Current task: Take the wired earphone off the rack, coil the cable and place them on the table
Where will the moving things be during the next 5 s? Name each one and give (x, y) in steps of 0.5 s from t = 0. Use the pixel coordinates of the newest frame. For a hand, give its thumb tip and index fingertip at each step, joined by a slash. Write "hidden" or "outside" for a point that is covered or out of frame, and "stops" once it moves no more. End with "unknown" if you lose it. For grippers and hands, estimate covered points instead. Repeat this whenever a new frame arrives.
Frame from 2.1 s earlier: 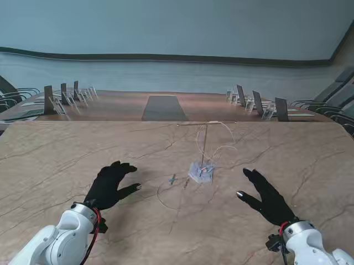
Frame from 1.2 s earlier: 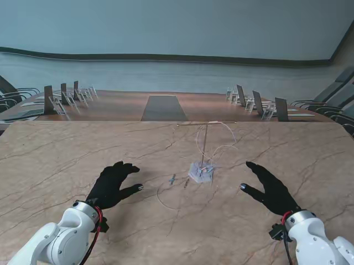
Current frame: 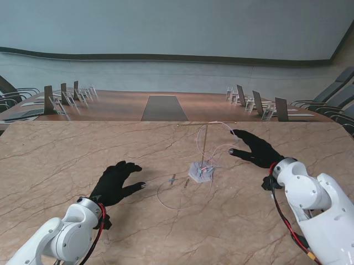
left robot hand: (145, 185)/(142, 169) (144, 185)/(141, 169) (144, 186)/(141, 170) (144, 188)/(142, 171) (146, 188)/(143, 171) (151, 187)/(150, 170) (161, 185)/(161, 169) (174, 181)/(175, 167) (188, 176)/(188, 164) (195, 169)/(195, 160) (201, 164)/(201, 155)
right robot hand: (230, 151)/(231, 131) (224, 149)/(222, 137) (224, 150)/(221, 141) (227, 151)/(223, 149) (228, 153)/(224, 157) (225, 158)/(223, 162) (221, 165)/(220, 170) (218, 173)/(217, 178) (215, 179)/(214, 185) (212, 185)/(212, 191) (208, 190)/(208, 197)

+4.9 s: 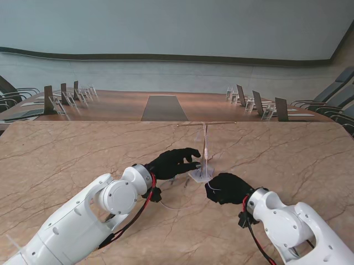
left robot hand: (200, 165)/(200, 156) (206, 160)/(206, 151) (208, 159)/(208, 154) (206, 162)/(206, 158) (203, 167)/(204, 163) (201, 172)/(202, 168) (199, 177)/(200, 172) (198, 180)/(200, 174) (197, 182)/(199, 177) (196, 189)/(198, 183) (197, 193)/(200, 187)
right robot hand: (209, 189)/(209, 197) (205, 194)/(205, 201) (204, 197)/(204, 204) (204, 198)/(204, 202) (206, 196)/(205, 192) (208, 194)/(207, 182) (216, 184)/(216, 170) (225, 182)/(225, 168) (224, 178)/(223, 166) (212, 171)/(210, 159) (203, 163)/(200, 153)

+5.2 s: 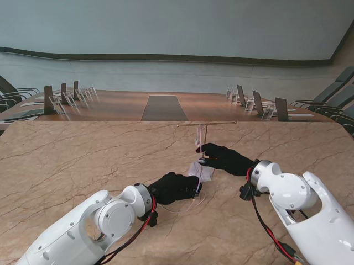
pink wired earphones: (196, 171) (196, 171) (196, 171) (196, 172) (196, 171) (197, 169) (198, 166) (198, 163) (198, 160) (198, 158) (198, 155)
left robot hand: (198, 195)/(200, 189) (199, 196)/(201, 190) (200, 198)/(203, 192) (200, 200)/(203, 193) (200, 197)/(203, 190) (201, 191)/(205, 185) (203, 187)/(206, 180) (203, 182)/(206, 175) (203, 177)/(206, 170) (203, 171)/(206, 164) (202, 166)/(204, 159)
right robot hand: (200, 161)/(197, 151) (193, 155)/(190, 147) (189, 151)/(185, 144) (187, 149)/(183, 142) (185, 148)/(180, 140) (186, 144)/(180, 135) (186, 137)/(179, 128) (187, 131)/(180, 121) (187, 126)/(180, 116) (186, 122)/(178, 112) (185, 117)/(177, 107)

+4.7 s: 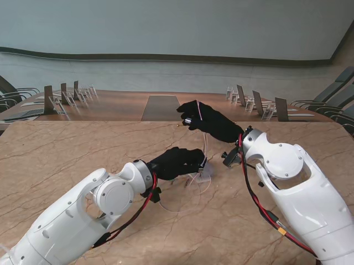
pink wired earphones: (198, 157) (198, 154) (198, 153) (198, 157) (202, 166) (202, 172) (200, 176) (196, 178) (193, 179) (190, 180) (188, 183)
left robot hand: (202, 168)/(205, 162) (201, 164)/(204, 158) (201, 164)/(203, 157) (201, 171)/(203, 164) (202, 182)/(204, 176) (202, 193)/(204, 185) (203, 197)/(205, 189) (201, 195)/(204, 188) (198, 187)/(201, 181) (195, 180)/(198, 173) (193, 173)/(196, 168)
right robot hand: (185, 120)/(177, 110) (185, 116)/(177, 105) (187, 116)/(179, 103) (190, 126)/(180, 108) (198, 142)/(189, 122) (198, 151)/(190, 132) (195, 156)/(187, 140) (190, 160)/(183, 145) (185, 166)/(176, 151) (183, 174)/(173, 159) (183, 181)/(172, 167)

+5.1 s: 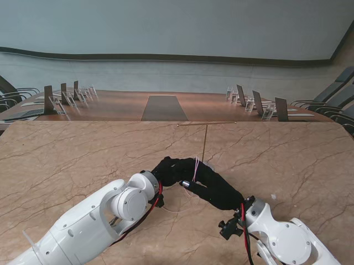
pink wired earphones: (188, 183) (186, 184) (185, 184) (185, 184) (184, 184) (185, 182) (187, 181) (192, 179) (196, 177) (200, 177) (204, 176)
left robot hand: (192, 172)/(195, 167) (190, 168)/(194, 163) (187, 164)/(191, 160) (187, 162)/(190, 157) (188, 159)/(190, 154) (189, 158)/(191, 154) (193, 160)/(196, 156) (198, 165)/(202, 160) (202, 172)/(206, 165) (203, 173)/(208, 167) (206, 183)/(210, 176)
right robot hand: (183, 183)/(172, 168) (183, 190)/(171, 176) (182, 197)/(171, 182) (183, 200)/(173, 186) (184, 203)/(174, 190) (185, 202)/(175, 191) (192, 194)/(179, 183) (200, 185)/(187, 171) (208, 177)/(196, 163) (213, 174)/(201, 156) (218, 168)/(205, 148)

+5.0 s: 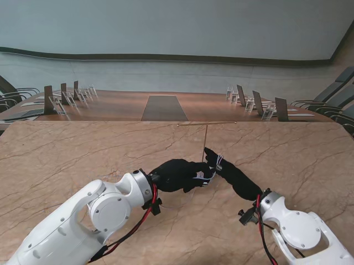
pink wired earphones: (204, 176) (204, 171) (201, 169) (197, 171) (194, 174) (192, 177) (191, 181) (189, 185) (191, 182) (192, 182) (194, 181)
left robot hand: (206, 183)/(210, 176) (206, 187)/(210, 182) (208, 192)/(211, 186) (207, 190)/(210, 184) (204, 186)/(207, 180) (203, 178)/(206, 173) (201, 170)/(204, 166) (200, 163)/(203, 158) (199, 160)/(202, 156) (199, 162)/(202, 158) (200, 165)/(203, 161)
right robot hand: (218, 167)/(205, 148) (216, 165)/(200, 142) (214, 167)/(192, 141) (210, 174)/(181, 146) (207, 181)/(175, 154) (204, 188)/(174, 164) (202, 195)/(174, 174) (199, 202)/(174, 184) (202, 198)/(182, 185) (205, 193)/(187, 182) (208, 187)/(194, 173)

